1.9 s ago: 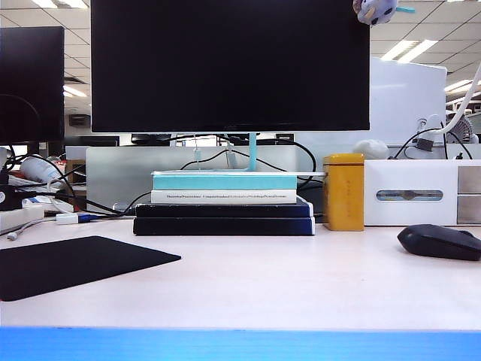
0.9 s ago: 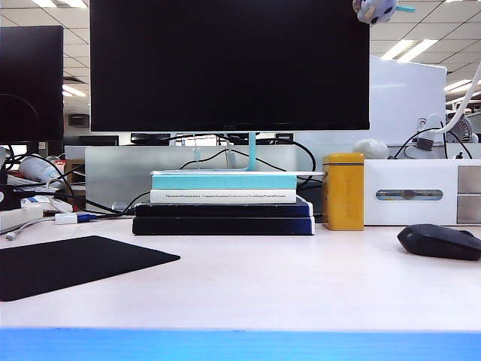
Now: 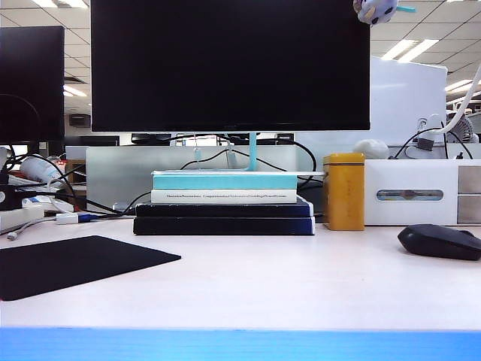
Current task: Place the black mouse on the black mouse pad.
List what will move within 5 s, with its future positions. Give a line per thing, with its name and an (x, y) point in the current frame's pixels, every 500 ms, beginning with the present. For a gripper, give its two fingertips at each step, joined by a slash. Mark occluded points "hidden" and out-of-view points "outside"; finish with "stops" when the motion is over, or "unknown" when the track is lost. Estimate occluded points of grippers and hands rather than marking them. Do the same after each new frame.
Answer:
black computer mouse: (440, 242) (440, 242) (440, 242) (440, 242) (440, 242) (440, 242) (440, 242) (440, 242) (440, 242) (442, 242) (420, 222)
robot's right gripper: outside (420, 13)/(420, 13) (412, 128)/(431, 120) (403, 183)/(431, 166) (426, 204)/(452, 195) (427, 232)/(449, 223) (429, 244)/(451, 231) (434, 256)/(456, 241) (431, 259)/(453, 244) (435, 258)/(453, 245) (426, 239)/(449, 228)

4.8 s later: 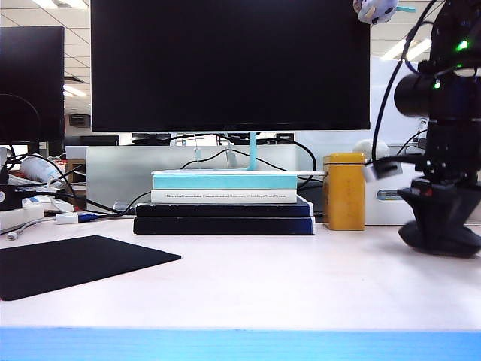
black computer mouse: (440, 238) (375, 183) (308, 137) (238, 103) (157, 118) (98, 180) (82, 216) (77, 238) (74, 245) stops
robot's right gripper: (432, 254)/(453, 242) (385, 191)/(410, 182) (283, 149)/(317, 148) (220, 104)/(255, 111) (137, 114)/(175, 124) (67, 187)/(113, 190) (54, 202)/(101, 199) (39, 249)/(101, 239) (59, 208)/(116, 199) (141, 152)/(186, 147) (237, 2)/(237, 2)

